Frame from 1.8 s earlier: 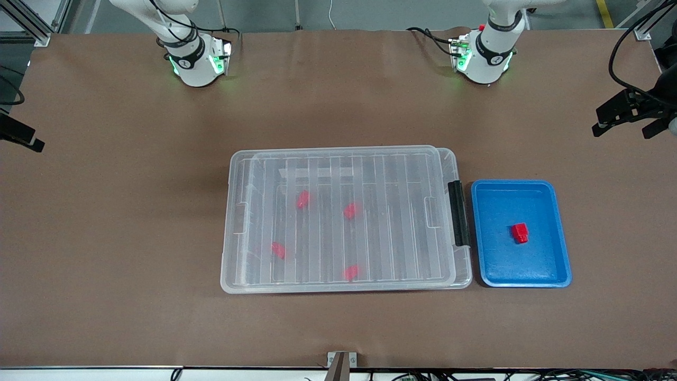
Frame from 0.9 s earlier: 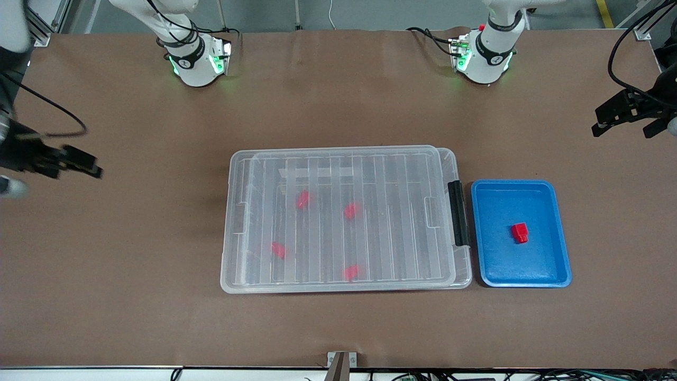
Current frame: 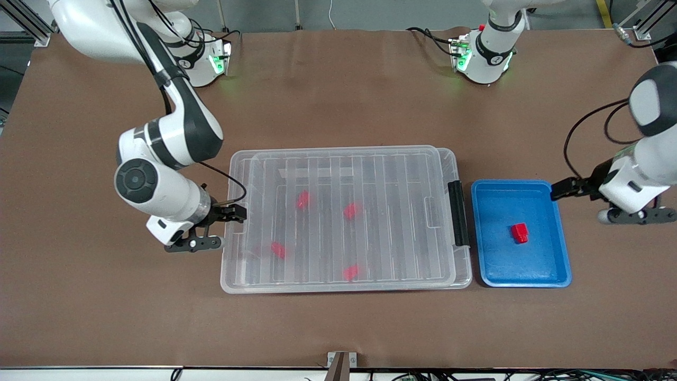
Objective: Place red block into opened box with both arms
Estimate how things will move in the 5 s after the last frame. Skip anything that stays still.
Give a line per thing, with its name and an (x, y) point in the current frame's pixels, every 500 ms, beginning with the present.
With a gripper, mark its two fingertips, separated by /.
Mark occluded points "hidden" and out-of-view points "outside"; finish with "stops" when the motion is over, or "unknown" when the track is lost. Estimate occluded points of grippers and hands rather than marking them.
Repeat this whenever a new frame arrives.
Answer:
clear plastic lid: (336, 218) (335, 218) (319, 218) (293, 217) (275, 217) stops
robot's left gripper: (553, 198)/(589, 197) (525, 222)/(555, 219) (508, 230)/(535, 225) (505, 233)/(530, 228) (511, 233)/(524, 230) (528, 230)/(539, 228) (493, 215)/(506, 215) (422, 202)/(434, 202) (406, 219)/(417, 219) stops
robot's right gripper: (208, 222)/(240, 219) (212, 224)/(244, 219) (192, 227)/(224, 221) (158, 223)/(190, 215) (143, 222)/(175, 212) (121, 221)/(157, 217) (35, 171)/(74, 182) (15, 149)/(55, 158) stops

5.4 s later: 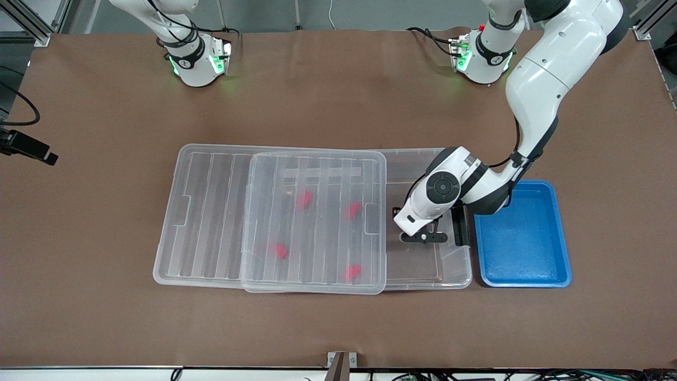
clear plastic lid: (275, 217) (275, 217) (275, 217) (275, 217) (275, 217) (275, 217) (276, 217) (288, 220) (318, 225) (337, 225) (340, 225)
robot's left gripper: (400, 218)/(421, 218) (403, 219)/(432, 219) (422, 206)/(457, 205) (485, 205)/(525, 205) (567, 173)/(611, 174) (596, 129)/(641, 130) (605, 143)/(652, 143) stops
robot's right gripper: (15, 152)/(55, 161) (15, 152)/(55, 161) (19, 154)/(56, 160) (61, 177)/(67, 177) (130, 202)/(130, 202) (164, 204)/(164, 204) (167, 206)/(167, 206) (174, 205)/(175, 205) (209, 210)/(209, 210) (228, 215)/(228, 215) (231, 215)/(232, 214)

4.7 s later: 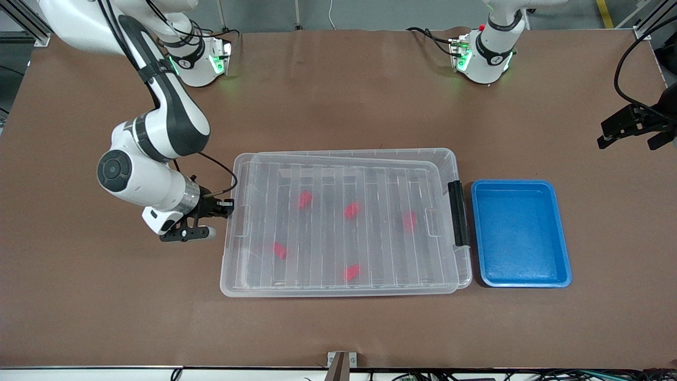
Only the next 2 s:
robot's right gripper: (229, 215)/(229, 215) (220, 214)/(227, 214) (71, 186)/(106, 193) (11, 134)/(49, 146) (10, 135)/(49, 145)

